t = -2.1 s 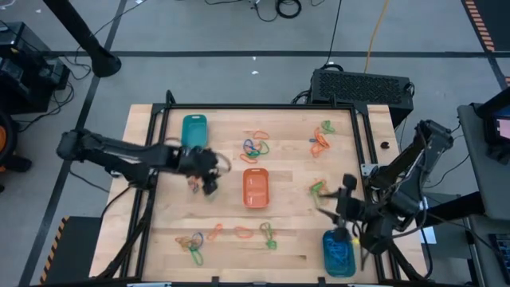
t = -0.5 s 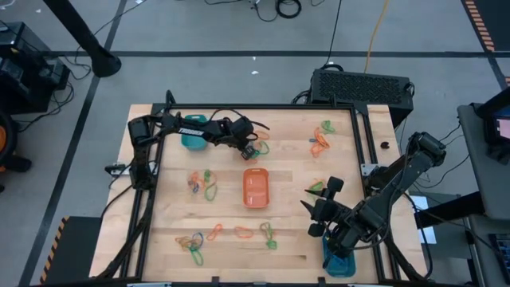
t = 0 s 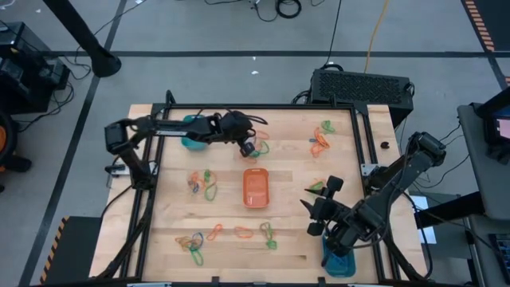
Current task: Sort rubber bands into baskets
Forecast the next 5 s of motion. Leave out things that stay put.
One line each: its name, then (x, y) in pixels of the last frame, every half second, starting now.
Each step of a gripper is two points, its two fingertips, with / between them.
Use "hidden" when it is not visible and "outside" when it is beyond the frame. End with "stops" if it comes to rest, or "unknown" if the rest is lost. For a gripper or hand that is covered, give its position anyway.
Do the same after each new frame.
blue rubber band: hidden (253, 161) (254, 168) (256, 176) (255, 179) (255, 179) (257, 181) (259, 182) (262, 184) (267, 185) (294, 226)
robot's left gripper: (249, 134)/(249, 135) (253, 154)/(253, 154) (256, 171)/(256, 171) (256, 171)/(256, 171) (252, 170)/(252, 170) (252, 173)/(252, 173) (256, 176)/(256, 176) (259, 176)/(259, 176) (259, 176)/(259, 177) (256, 172)/(257, 183) (238, 173)/(239, 184)
robot's right gripper: (301, 199)/(305, 189) (294, 187)/(297, 178) (265, 186)/(265, 177) (257, 182)/(258, 173) (263, 187)/(264, 179) (258, 182)/(259, 173) (258, 182)/(259, 173) (259, 182)/(260, 173) (260, 177)/(260, 176) (264, 179)/(264, 179) (287, 216)/(287, 216)

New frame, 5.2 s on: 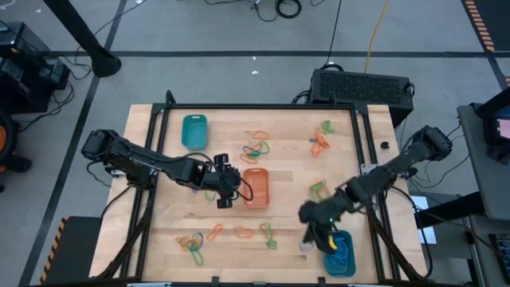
blue rubber band: (306, 247) (324, 259) hidden hidden (338, 248) stops
robot's right gripper: (303, 242)/(303, 242) (329, 255)/(329, 255) (339, 256)/(340, 255) (344, 256)/(348, 249) (332, 243)/(336, 234) (308, 169)/(313, 162) (309, 143)/(314, 138) (308, 145)/(313, 139) (311, 143)/(314, 140) (313, 139)/(313, 139) (304, 161)/(304, 161)

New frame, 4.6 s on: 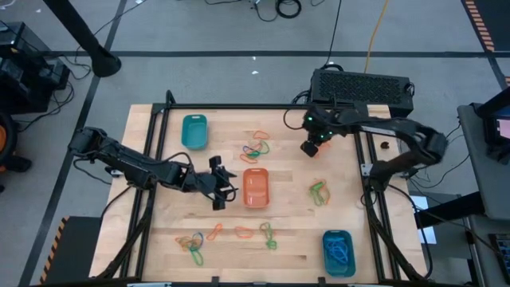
blue rubber band: (198, 239) (198, 239) (198, 239) (198, 239) (198, 239) hidden hidden hidden hidden (244, 220) (245, 213)
robot's left gripper: (237, 176)/(238, 188) (237, 177)/(238, 189) (223, 176)/(225, 188) (215, 186)/(217, 197) (203, 218)/(204, 229) (196, 223)/(198, 234) (193, 227)/(195, 238) (195, 232)/(195, 232) (221, 228)/(221, 229) (246, 214)/(246, 214) (249, 207)/(249, 207)
robot's right gripper: (311, 140)/(311, 140) (305, 172)/(305, 172) (324, 232)/(324, 232) (335, 255)/(335, 255) (332, 261)/(333, 258) (333, 274)/(336, 268) (333, 274)/(335, 268) (323, 278)/(323, 270) (288, 245)/(287, 236) (253, 226)/(253, 216) (248, 217)/(249, 208)

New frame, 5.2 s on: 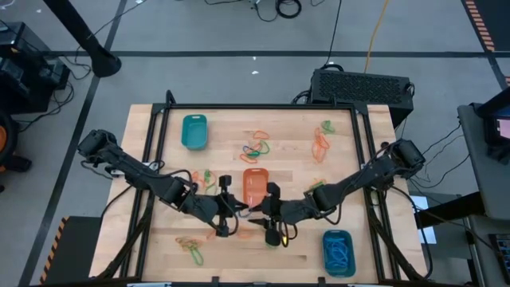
blue rubber band: (245, 212) (245, 212) hidden hidden hidden (329, 255) (328, 253) stops
robot's left gripper: (248, 206)/(248, 206) (248, 206)/(248, 206) (246, 203)/(246, 208) (222, 192)/(222, 204) (194, 190)/(197, 201) (194, 186)/(197, 196) (193, 185)/(197, 195) (191, 187)/(195, 195) (197, 186)/(197, 186) (195, 183)/(195, 183) (194, 188)/(194, 188)
robot's right gripper: (248, 220)/(249, 211) (246, 215)/(248, 207) (249, 210)/(249, 210) (294, 236)/(294, 236) (328, 261)/(328, 261) (337, 257)/(337, 257) (337, 252)/(337, 251) (337, 253)/(338, 250) (340, 254)/(341, 252) (339, 258)/(340, 255) (336, 258)/(337, 255)

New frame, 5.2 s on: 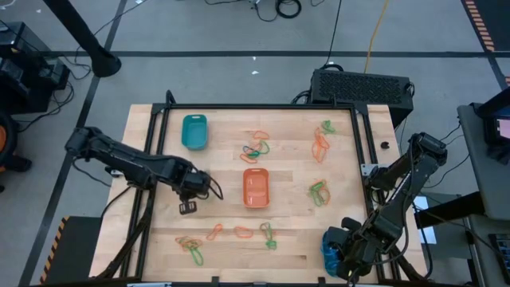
blue rubber band: hidden hidden hidden hidden hidden (229, 207) (231, 209) (236, 213) (246, 214) hidden hidden
robot's left gripper: (192, 193)/(193, 195) (196, 193)/(196, 202) (196, 200)/(196, 209) (198, 201)/(197, 208) (205, 204)/(205, 205) (226, 211)/(226, 212) (231, 214)/(231, 214) (234, 216)/(234, 216) (233, 209)/(232, 215) (229, 190)/(227, 200) (242, 164)/(242, 174)
robot's right gripper: (336, 259)/(336, 256) (336, 259)/(336, 256) (323, 248)/(324, 245) (300, 229)/(300, 226) (275, 206)/(276, 203) (246, 208)/(246, 204) (237, 214)/(236, 201) (235, 213)/(235, 208) (242, 212)/(242, 212) (289, 225)/(289, 225) (326, 250)/(326, 250)

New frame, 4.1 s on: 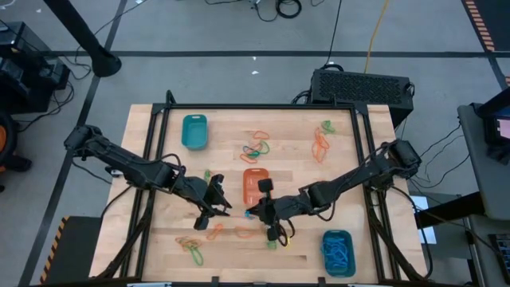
blue rubber band: (248, 214) hidden hidden hidden hidden (326, 251) hidden hidden hidden hidden hidden
robot's left gripper: (232, 208)/(230, 215) (233, 184)/(232, 194) (242, 165)/(242, 174) (244, 170)/(243, 179) (244, 172)/(243, 182) stops
robot's right gripper: (247, 211)/(247, 211) (301, 230)/(301, 230) (328, 252)/(328, 252) (330, 247)/(330, 247) (346, 257)/(346, 257) (328, 249)/(328, 249) (304, 245)/(304, 245) (312, 246)/(312, 246) (328, 244)/(328, 244) (339, 253)/(339, 253) (347, 260)/(347, 260)

